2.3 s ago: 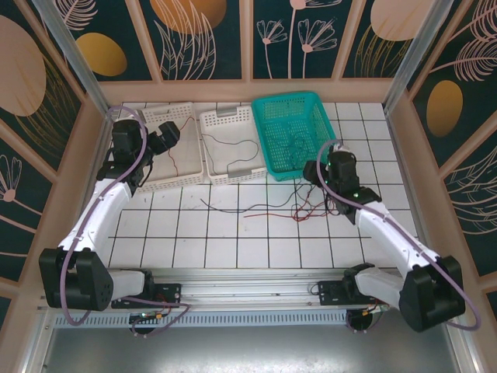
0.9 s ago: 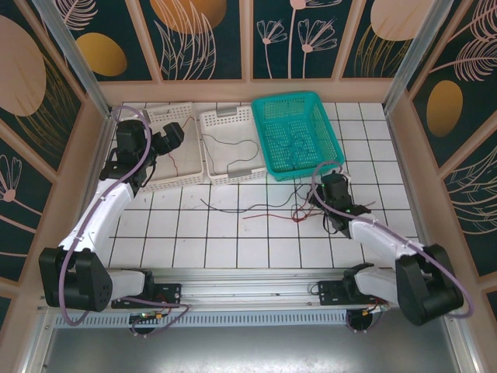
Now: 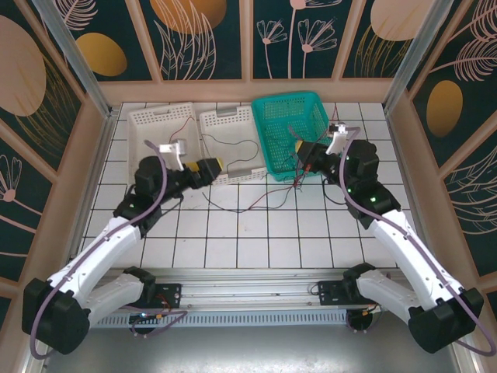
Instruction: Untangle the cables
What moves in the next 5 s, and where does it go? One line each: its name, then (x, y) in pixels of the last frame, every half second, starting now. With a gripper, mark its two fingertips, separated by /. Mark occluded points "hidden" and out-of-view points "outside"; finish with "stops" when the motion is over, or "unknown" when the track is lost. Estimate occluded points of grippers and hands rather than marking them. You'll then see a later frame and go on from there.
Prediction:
red cable: (281, 187) (271, 188) (270, 186) (268, 187) (265, 190) (262, 193) (256, 199) (249, 204) (234, 198) (215, 183) (205, 165)
black cable: (255, 201) (247, 202) (245, 201) (244, 203) (243, 205) (241, 209) (238, 215) (235, 220) stops
red cable: (304, 159) (286, 172) (285, 170) (281, 173) (276, 179) (273, 185) (277, 198) (280, 207) (293, 206) (356, 219) (382, 241)
thin black cable: (297, 169) (281, 179) (279, 176) (277, 179) (273, 183) (272, 186) (281, 180) (293, 176) (324, 176) (378, 172) (371, 167)
robot's left gripper: (203, 163)/(220, 160) (242, 190)/(257, 195) (248, 200)/(266, 209) (244, 204)/(264, 215) (246, 201)/(264, 211) (252, 202)/(261, 208) (248, 214)/(248, 214) (227, 213)/(227, 213) (203, 206)/(203, 206) (188, 199)/(188, 199) (188, 174)/(188, 174)
robot's right gripper: (298, 143)/(298, 143) (285, 148)/(285, 148) (286, 142)/(286, 142) (281, 143)/(281, 143) (275, 148)/(275, 148) (269, 152)/(269, 152) (282, 145)/(282, 145) (323, 139)/(323, 139) (374, 140)/(374, 140) (419, 144)/(419, 144) (389, 140)/(389, 140)

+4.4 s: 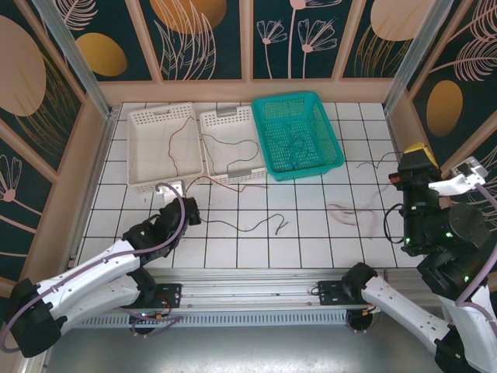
red cable: (217, 186) (207, 168) (194, 140) (162, 123) (152, 119) (164, 131) (175, 142) (179, 147) (182, 150) stops
red cable: (351, 214) (377, 236) (289, 205) (289, 200) stops
thin black cable: (379, 173) (373, 168) (325, 171) (305, 173) (305, 174) (303, 175) (303, 175) (301, 176) stops
robot's left gripper: (190, 199)/(190, 199) (189, 181)/(189, 181) (162, 149)/(162, 149) (134, 134)/(134, 134) (120, 127)/(120, 127) (139, 139)/(139, 139) (152, 156)/(152, 156) (146, 160)/(158, 153) (132, 141)/(156, 126) (175, 160)/(198, 149) (224, 197)/(248, 196)
robot's right gripper: (416, 144)/(416, 144) (394, 141)/(394, 141) (353, 140)/(353, 140) (330, 142)/(330, 142) (325, 144)/(325, 144) (320, 148)/(320, 148) (320, 149)/(320, 149) (317, 150)/(317, 150) (315, 152)/(315, 152) (310, 152)/(310, 152) (310, 147)/(310, 147)

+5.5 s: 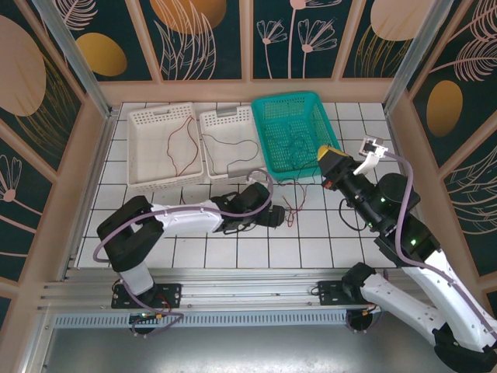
black cable: (233, 219) (233, 219) (233, 219) (231, 194) (229, 136) (209, 105) (226, 107) (223, 120) (226, 119) (234, 124) (233, 143)
robot's left gripper: (255, 209)/(279, 213) (261, 217)/(279, 222) (268, 219)/(273, 220) (271, 176)/(271, 176) (238, 99)/(238, 99) (218, 60)/(218, 60) (215, 55)/(215, 55) (233, 85)/(233, 85) (236, 69)/(236, 69) (246, 80)/(246, 80) (238, 115)/(238, 115)

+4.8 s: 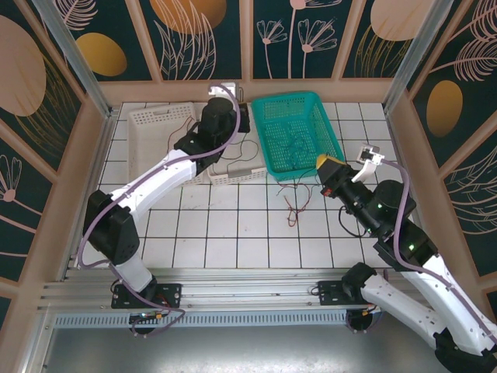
black cable: (234, 139) (232, 151) (232, 155) stops
red cable: (295, 201) (296, 202) (296, 202) (296, 202) (294, 204) (290, 207) (289, 214) (292, 217) stops
thin black cable: (304, 180) (304, 181) (304, 181) (304, 181) (303, 181) (300, 181) (296, 184) (293, 189) (290, 192) (283, 194) (277, 196)
robot's left gripper: (242, 104)/(242, 104) (243, 136)/(243, 136) (247, 150)/(249, 149) (241, 144)/(255, 142) (250, 155)/(265, 154) (270, 196)/(285, 198) (277, 203)/(290, 202) (285, 203)/(298, 201) (282, 206)/(296, 205) (287, 199)/(302, 197) (285, 204)/(298, 202)
robot's right gripper: (319, 157)/(319, 157) (318, 159)/(318, 159) (318, 159)/(318, 159) (318, 159)/(318, 159) (319, 152)/(319, 152) (314, 151)/(314, 151) (308, 157)/(308, 157) (300, 162)/(300, 162) (297, 165)/(297, 165) (292, 168)/(292, 168) (286, 168)/(286, 168)

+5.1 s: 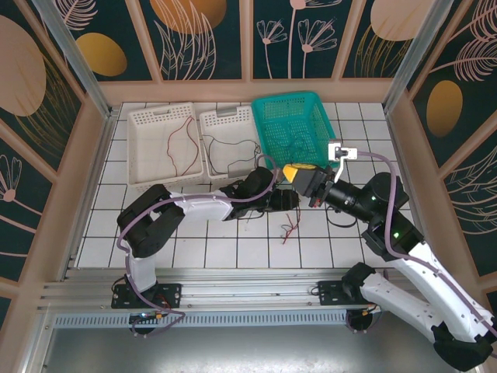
red cable: (291, 218) (292, 218) (293, 218) (293, 218) (290, 219) (282, 220) (270, 210) (244, 205) (209, 201) (165, 188) (147, 163)
thin black cable: (276, 197) (273, 197) (269, 198) (264, 199) (254, 203) (253, 201) (282, 187) (297, 185) (299, 186) (329, 193) (351, 189)
robot's left gripper: (286, 203)/(298, 201) (286, 202)/(300, 200) (289, 201)/(303, 199) (290, 201)/(302, 200) (291, 202)/(303, 201) (293, 207)/(293, 207) (279, 195)/(279, 195) (250, 190)/(250, 190) (206, 188)/(206, 188) (161, 179)/(161, 179) (146, 164)/(146, 164)
robot's right gripper: (285, 168)/(285, 168) (278, 171)/(278, 171) (277, 172)/(277, 172) (265, 175)/(265, 175) (251, 179)/(251, 179) (241, 180)/(241, 180) (288, 163)/(288, 163) (348, 156)/(348, 156) (387, 155)/(387, 155) (390, 156)/(390, 156) (377, 153)/(377, 153)

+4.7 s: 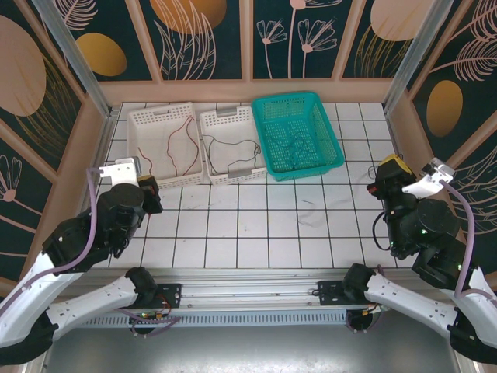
red cable: (149, 183) (145, 153) (144, 130) (154, 136) (167, 154) (175, 160) stops
thin black cable: (342, 196) (356, 186) (306, 196) (317, 177) (293, 187) (292, 186) (290, 168) (273, 149) (254, 129) (237, 123) (235, 142)
robot's left gripper: (151, 177)/(151, 177) (149, 152)/(149, 152) (145, 120)/(145, 120) (152, 119)/(152, 119) (167, 136)/(167, 136) (171, 142)/(173, 141) (171, 141)/(176, 138) (151, 117)/(169, 108) (116, 148)/(141, 133) (110, 168)/(135, 151) (106, 169)/(130, 152)
robot's right gripper: (390, 156)/(390, 156) (365, 150)/(365, 150) (343, 139)/(343, 139) (318, 140)/(318, 140) (312, 140)/(312, 140) (309, 141)/(309, 141) (310, 136)/(310, 136) (286, 114)/(286, 114) (265, 48)/(265, 48) (235, 56)/(235, 56) (237, 116)/(237, 116)

